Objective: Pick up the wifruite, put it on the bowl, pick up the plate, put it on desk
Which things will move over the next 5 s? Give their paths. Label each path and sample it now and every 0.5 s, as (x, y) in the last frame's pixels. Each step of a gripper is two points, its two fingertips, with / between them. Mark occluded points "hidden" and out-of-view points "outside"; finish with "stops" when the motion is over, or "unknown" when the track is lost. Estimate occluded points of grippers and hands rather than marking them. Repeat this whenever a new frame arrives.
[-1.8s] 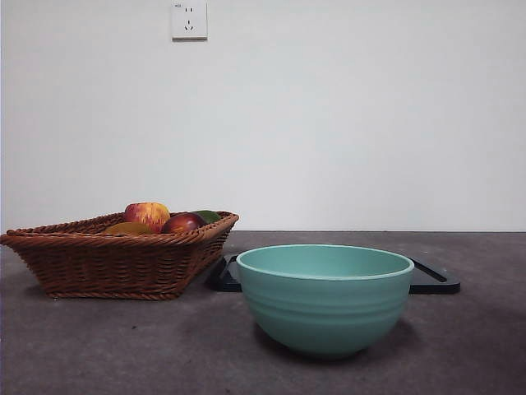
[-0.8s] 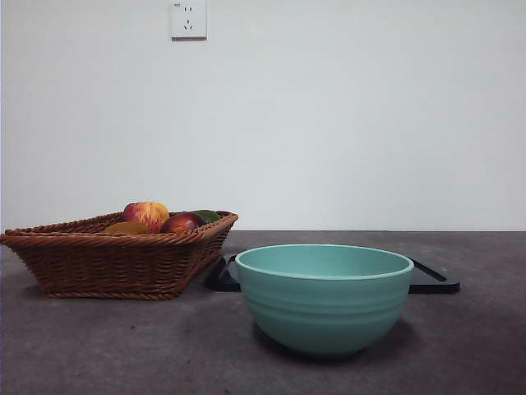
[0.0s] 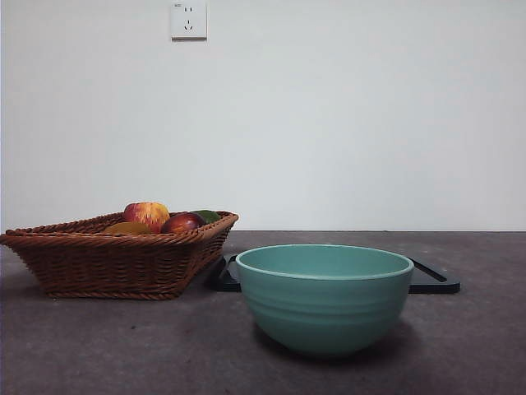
brown kiwi fruit: (128, 245) (128, 245) (128, 245) (128, 245) (128, 245) (128, 245) (128, 245) (129, 225) (154, 136) (256, 106) (314, 242)
left gripper: outside outside outside outside outside (87, 180)/(150, 167) (100, 240)/(153, 238) (109, 221)/(148, 223) (132, 127)/(177, 125) (230, 103)/(281, 87) (292, 238)/(344, 240)

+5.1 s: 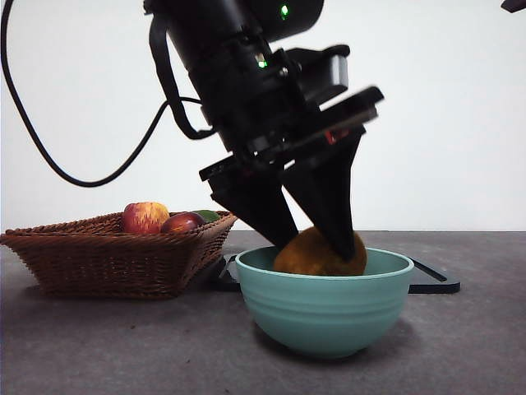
brown kiwi fruit: (320, 259) (338, 286) (338, 286) (338, 286) (338, 286) (338, 286) (338, 286) (334, 288) (318, 249) (315, 205) (318, 227)
teal bowl: (325, 298) (325, 298) (325, 298) (325, 298) (325, 298) (325, 298) (325, 298) (326, 298) (312, 258) (309, 212) (313, 231)
left gripper: (298, 255)/(350, 259) (305, 278)/(363, 272) (259, 98)/(314, 64) (148, 92)/(193, 29) (66, 87)/(102, 2) (71, 86)/(104, 1) (72, 85)/(105, 1) (76, 83)/(108, 0) (79, 81)/(109, 0) stops
right gripper: (505, 9)/(524, 50) (505, 9)/(524, 50) (506, 10)/(524, 51) (510, 14)/(524, 57) (505, 16)/(524, 68) (443, 97)/(486, 144) (386, 236)/(428, 248) (381, 280)/(403, 281) (362, 240)/(372, 241) (350, 197)/(358, 198) (348, 221)/(356, 221)

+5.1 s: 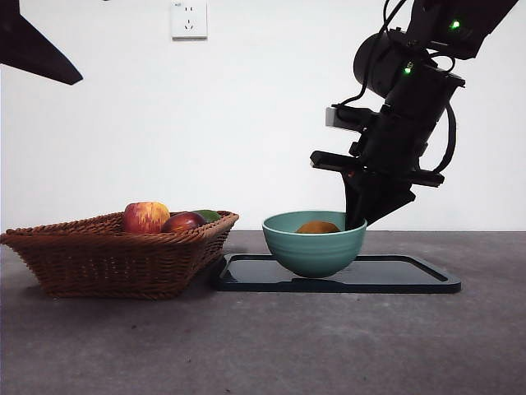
left gripper: (80, 81)/(109, 0) (79, 81)/(108, 0) (79, 81)/(108, 0) (80, 81)/(109, 0) (80, 81)/(109, 0) (85, 77)/(115, 0) (176, 43)/(209, 4) (265, 131)/(305, 110) (299, 199)/(338, 196) (303, 219)/(341, 222) (308, 242)/(337, 243)
right gripper: (348, 234)/(356, 234) (351, 205)/(377, 208) (391, 55)/(422, 70) (441, 35)/(472, 63) (463, 45)/(493, 75) (465, 47)/(496, 77) (467, 45)/(497, 75) (505, 9)/(524, 41) outside outside outside

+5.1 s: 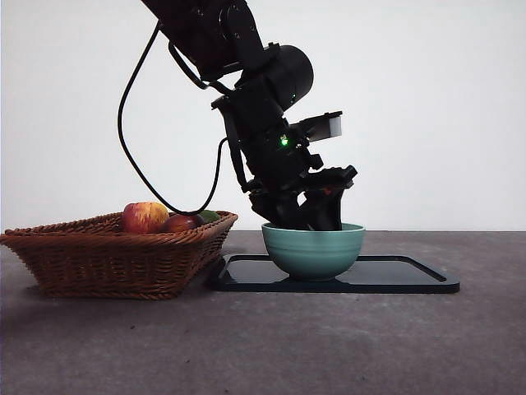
brown kiwi fruit: (319, 249) (320, 211) (227, 34) (139, 59) (133, 198) (133, 246) stops
left gripper: (308, 244)/(336, 245) (307, 200)/(337, 201) (261, 47)/(296, 36) outside (114, 225)/(153, 221) (105, 238)/(155, 237) (101, 178)/(155, 170) (97, 76)/(139, 30) (71, 44)/(107, 0) stops

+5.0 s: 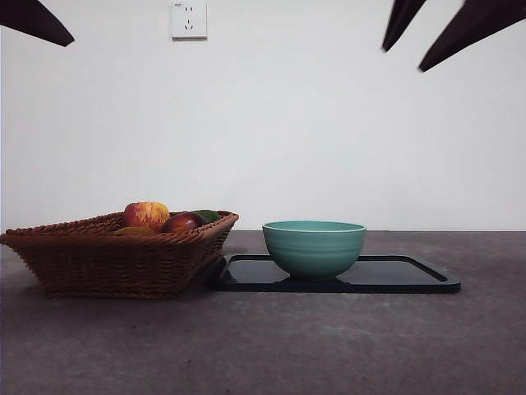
teal bowl: (314, 249) (314, 249) (315, 247) (316, 244) (318, 128) (326, 180) (326, 268) (322, 292) stops
left gripper: (71, 43)/(107, 0) (71, 43)/(107, 0) (69, 44)/(105, 0) (65, 47)/(101, 0) (64, 48)/(100, 0) (64, 48)/(100, 0) (64, 48)/(100, 0) (64, 48)/(100, 0) (64, 48)/(100, 0) (64, 48)/(100, 0) (68, 40)/(95, 3)
right gripper: (385, 50)/(421, 70) (360, 151)/(392, 160) (350, 216)/(375, 221) (353, 231)/(363, 232) (361, 124)/(368, 125) (366, 163)/(375, 165) (367, 253)/(376, 254) (358, 254)/(387, 257) (399, 117)/(436, 136) (453, 44)/(485, 79) (480, 30)/(504, 63)

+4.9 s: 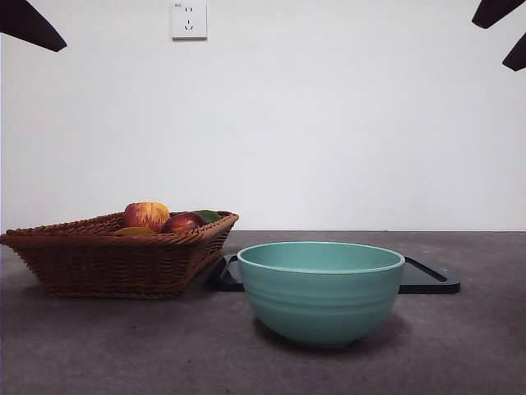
left gripper: (64, 48)/(100, 0) (76, 20)/(83, 10) (76, 20)/(83, 10) (78, 18)/(85, 9) outside outside outside outside outside outside outside
right gripper: (477, 26)/(507, 67) (488, 42)/(496, 51) stops

